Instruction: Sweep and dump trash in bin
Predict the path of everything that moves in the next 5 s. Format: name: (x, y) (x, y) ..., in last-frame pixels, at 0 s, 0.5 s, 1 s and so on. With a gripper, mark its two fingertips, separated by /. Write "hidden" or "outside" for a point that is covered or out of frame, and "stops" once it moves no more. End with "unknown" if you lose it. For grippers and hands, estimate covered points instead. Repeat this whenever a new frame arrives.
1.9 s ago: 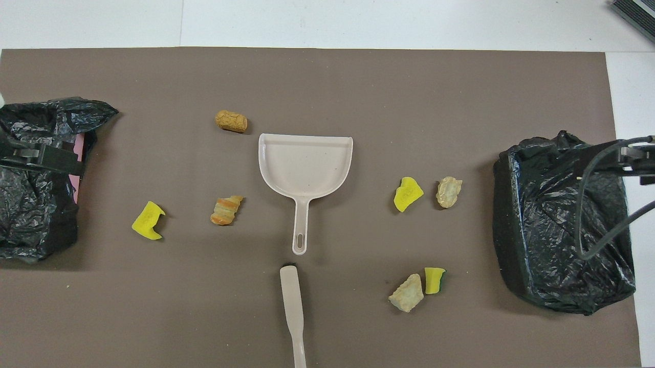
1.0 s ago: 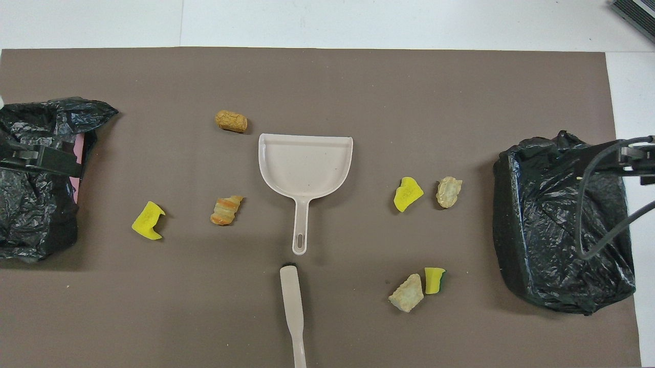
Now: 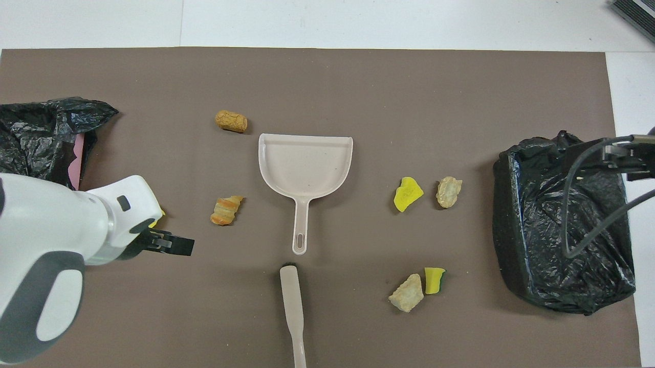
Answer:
beige dustpan: (305, 176) (305, 176) (305, 176) (305, 176) (305, 176) (305, 176) (301, 177) (303, 176) (312, 173) (325, 169) (332, 177)
beige hand brush: (295, 323) (295, 323) (295, 323) (295, 323) (295, 323) (295, 323) (265, 310) (215, 279) (161, 254) (125, 249) (171, 246)
L-shaped yellow sponge scrap: (148, 221) (148, 221) (148, 221) (148, 221) (148, 221) (148, 221) (148, 221) (148, 221) (148, 221) (148, 221) (184, 209)
robot's left gripper: (188, 245)/(144, 236) (263, 292)/(218, 286) (306, 341)/(265, 337) (318, 357)/(278, 354) (310, 351)/(291, 350) (297, 343)/(286, 343) (260, 328)/(248, 329) (214, 292)/(203, 295) (144, 266)/(131, 269) (130, 271)/(118, 274) (186, 263)/(175, 267)
robot's right gripper: (624, 171)/(562, 165) (520, 157)/(467, 151) (416, 173)/(369, 167) (343, 194)/(302, 186) (316, 215)/(277, 211) (317, 223)/(292, 221) (314, 224)/(301, 226) (328, 220)/(316, 224) (364, 196)/(356, 206) (381, 177)/(377, 189) (382, 177)/(380, 189)

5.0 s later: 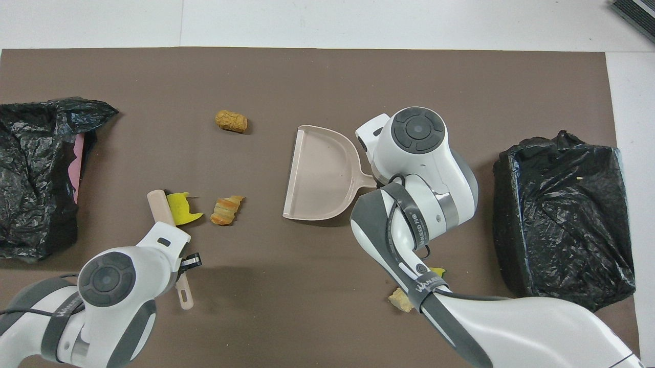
beige dustpan: (332, 177) (329, 182) (318, 199) (317, 199) (317, 199) (317, 199) (317, 199) (317, 199) (317, 199) (319, 197) (330, 190)
beige hand brush: (170, 246) (217, 232) (286, 214) (275, 195) (224, 152) (206, 136) (195, 127) (209, 167) (236, 200) (231, 209) (224, 223)
brown nugget roll: (231, 122) (231, 122) (231, 122) (231, 122) (231, 122) (231, 122) (231, 122) (257, 154) (290, 202) (296, 203) (307, 196)
L-shaped yellow sponge scrap: (183, 210) (228, 194) (303, 180) (310, 178) (310, 178) (310, 178) (310, 178) (310, 178) (317, 182) (319, 181) (330, 174)
striped croissant piece: (226, 211) (259, 207) (309, 216) (311, 220) (311, 220) (311, 220) (311, 220) (311, 220) (314, 221) (316, 219) (326, 213)
robot's left gripper: (185, 264)/(174, 267) (242, 244)/(232, 248) (294, 232)/(284, 235) (289, 216)/(278, 218) (225, 168)/(214, 170) (186, 146)/(175, 145) (194, 157)/(185, 151) (201, 191)/(195, 184) (240, 236)/(232, 229) (225, 229)/(215, 225) (230, 252)/(219, 251)
robot's right gripper: (382, 177)/(380, 189) (377, 181)/(376, 193) (367, 189)/(367, 201) (367, 189)/(367, 201) (367, 189)/(367, 201) (367, 189)/(367, 201) (367, 189)/(367, 201) (367, 189)/(367, 201) (367, 189)/(367, 202) (369, 187)/(369, 200) (395, 180)/(395, 193)

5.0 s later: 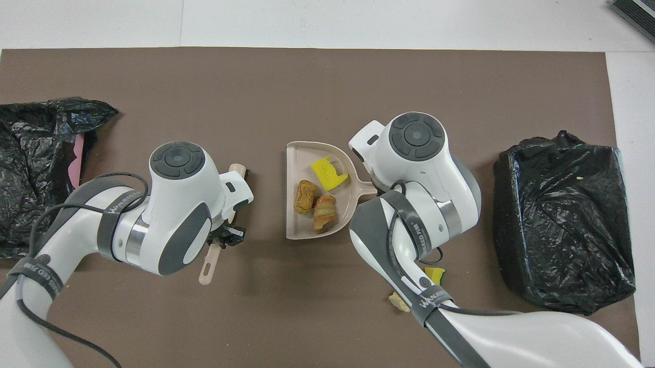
beige dustpan: (329, 190) (431, 200) (544, 230) (602, 231) (612, 232) (624, 233) (634, 231) (636, 234) (633, 236) (616, 216) (552, 184)
beige hand brush: (223, 222) (265, 267) (280, 301) stops
brown nugget roll: (305, 196) (404, 208) (514, 237) (568, 239) (561, 242) (549, 245) (542, 245) (540, 245) (540, 245) (540, 245) hidden
L-shaped yellow sponge scrap: (329, 174) (429, 181) (535, 208) (592, 210) (596, 212) (599, 213) (600, 215) (583, 211) (574, 201) hidden (573, 196)
striped croissant piece: (324, 213) (426, 229) (533, 260) (589, 260) (599, 258) (590, 259) (564, 260) (557, 261) (557, 261) (557, 261) hidden
robot's left gripper: (230, 251)/(218, 250) (271, 287)/(260, 288) (289, 324)/(278, 325) (296, 321)/(272, 325) (287, 260)/(249, 271) (246, 200)/(208, 207) (172, 162)/(130, 165) (123, 155)/(72, 157) (89, 162)/(34, 164) (82, 170)/(24, 171) (80, 176)/(23, 178)
robot's right gripper: (395, 180)/(395, 193) (497, 190)/(499, 205) (618, 217)/(622, 233) outside outside outside outside outside outside outside (618, 201)/(608, 217)

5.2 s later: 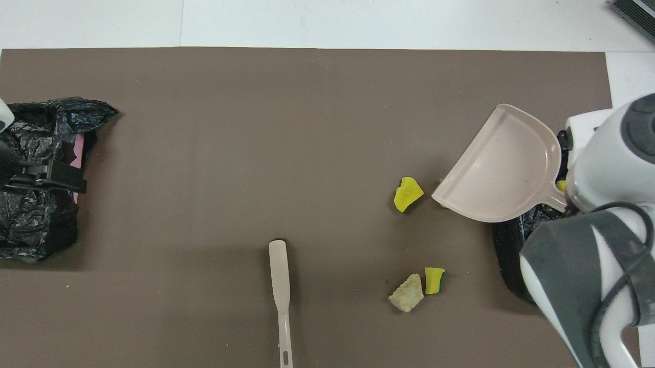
beige dustpan: (515, 172) (451, 148) (382, 130) (319, 130) (291, 142) (278, 151) stops
robot's left gripper: (79, 185)/(21, 187) (79, 187)/(21, 189) (79, 188)/(21, 189) (80, 190)/(22, 192) (82, 193)/(25, 195) (81, 195)/(24, 197) (82, 196)/(25, 198) (81, 197)/(24, 199) (81, 197)/(25, 199) (86, 190)/(30, 191) (114, 176)/(61, 175)
robot's right gripper: (583, 203)/(571, 217) (472, 185)/(457, 192) (386, 173)/(371, 175) (317, 180)/(303, 178) (294, 187)/(280, 186) (287, 195)/(274, 195) (291, 194)/(270, 195) (294, 233)/(250, 238) (303, 322)/(258, 333) (305, 334)/(264, 345) (301, 334)/(271, 341)

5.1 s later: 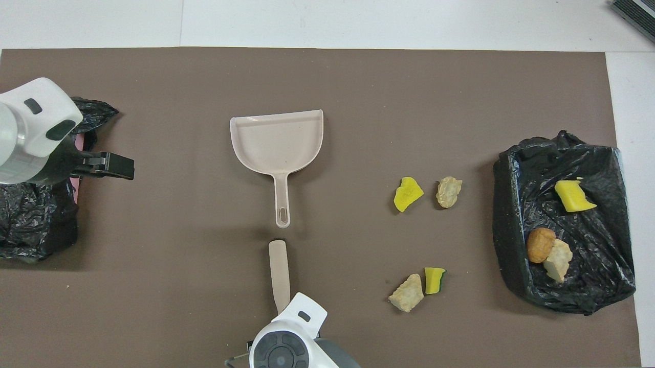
beige dustpan: (278, 153) (278, 153) (278, 153) (278, 153) (279, 154) (279, 155) (272, 153) (243, 129) (214, 140) (205, 170) (224, 201)
beige hand brush: (281, 301) (281, 302) (290, 307) (331, 311) (398, 310) (443, 314) (458, 323) (447, 322) (423, 317) (402, 301) (372, 274)
beige pastry chunk: (407, 293) (407, 293) (407, 293) (407, 293) (407, 293) (407, 293) (407, 293) (407, 293) (403, 292) (386, 280) (356, 264)
yellow-green sponge scrap: (434, 280) (434, 280) (434, 280) (434, 280) (434, 280) (434, 280) (434, 280) (434, 280) (420, 275) (402, 258) (375, 233)
robot's left gripper: (126, 172)/(74, 171) (175, 160)/(127, 158) (253, 155)/(212, 158) (289, 177)/(250, 179) (292, 192)/(259, 193) (282, 199)/(268, 199) (276, 197)/(263, 197) (234, 179)/(220, 176) (172, 186)/(160, 176) (143, 196)/(137, 183) (151, 212)/(150, 198)
robot's right gripper: (297, 335)/(274, 340) (291, 338)/(279, 340) (296, 344)/(284, 346) (336, 358)/(324, 360) (405, 359)/(392, 357) (448, 358)/(435, 355) outside outside/(439, 366) (427, 362)/(415, 359) (406, 345)/(394, 342) (369, 309)/(358, 306)

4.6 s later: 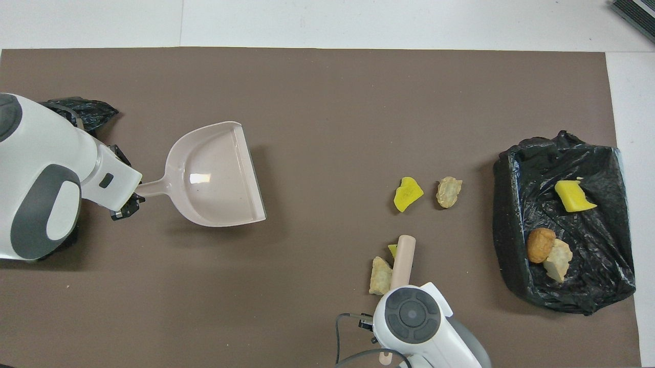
beige dustpan: (204, 179) (231, 208) (252, 220) (265, 226) stops
beige hand brush: (397, 296) (363, 266) (342, 264) (317, 265) (301, 259) (315, 245) (370, 222) (442, 201) (457, 209) (432, 220) (389, 230)
beige pastry chunk: (382, 277) (346, 259) (324, 256) (296, 255) (278, 253) stops
yellow-green sponge scrap: (397, 254) (367, 226) (339, 222) (307, 222) (286, 219) (287, 214) stops
yellow sponge scrap: (407, 194) (407, 194) (407, 194) (407, 194) (407, 194) (407, 194) (407, 194) (407, 194) (407, 194) (397, 194) (354, 194)
robot's left gripper: (137, 198)/(134, 184) (161, 216)/(161, 202) (186, 229)/(186, 215) (207, 236)/(206, 223) stops
robot's right gripper: (397, 335)/(386, 332) (360, 302)/(349, 299) (341, 297)/(330, 294) (318, 304)/(307, 304) (293, 303)/(282, 304) (324, 273)/(313, 273) (382, 255)/(370, 255) (463, 231)/(451, 231) (480, 240)/(469, 242) (447, 249)/(436, 250) (394, 263)/(383, 265)

